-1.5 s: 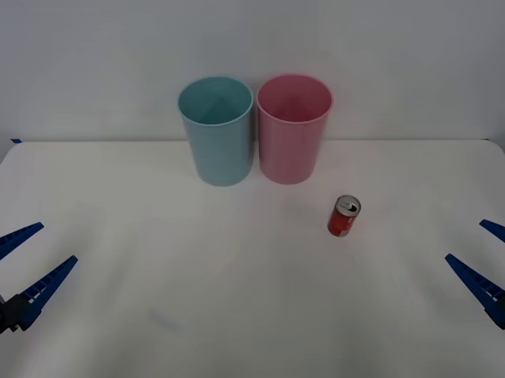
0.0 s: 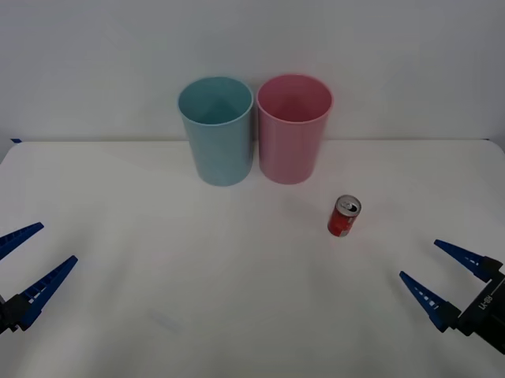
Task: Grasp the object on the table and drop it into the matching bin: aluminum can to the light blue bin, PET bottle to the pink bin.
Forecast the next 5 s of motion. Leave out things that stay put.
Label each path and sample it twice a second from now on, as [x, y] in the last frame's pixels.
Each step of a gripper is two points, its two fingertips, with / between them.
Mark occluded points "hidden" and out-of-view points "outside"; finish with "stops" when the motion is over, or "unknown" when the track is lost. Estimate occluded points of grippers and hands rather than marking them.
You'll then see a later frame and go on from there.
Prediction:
red aluminum can: [344, 216] [344, 216] [344, 216] [344, 216] [344, 216] [344, 215] [346, 212] [348, 206] [349, 198] [336, 173] [314, 136]
robot's right gripper: [407, 274]/[439, 245] [381, 267]/[411, 240] [356, 252]/[387, 229] [337, 240]/[367, 218] [322, 225]/[353, 206] [323, 220]/[349, 204] [334, 211]/[337, 209] [336, 204]/[338, 203] [334, 197]/[336, 195] [324, 175]/[326, 173] [303, 136]/[305, 134]

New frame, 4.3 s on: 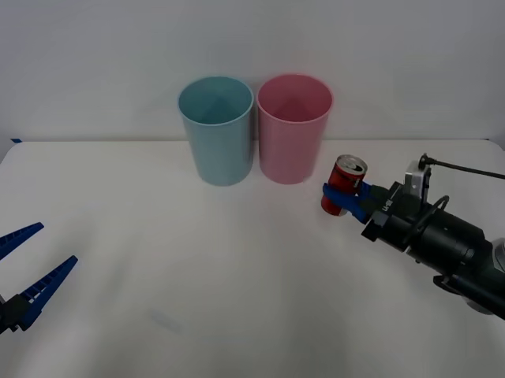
red aluminum can: [343, 185] [321, 148] [299, 111] [266, 82] [236, 63] [215, 57] [210, 52] hidden hidden hidden hidden
robot's right gripper: [328, 183]/[329, 181] [312, 151]/[313, 149] [284, 109]/[286, 108] [251, 81]/[254, 79] [223, 61]/[226, 59] [203, 55]/[206, 54] [198, 50]/[202, 48] [188, 54]/[214, 43] [194, 64]/[237, 44] [236, 104]/[275, 78] [297, 154]/[329, 123]

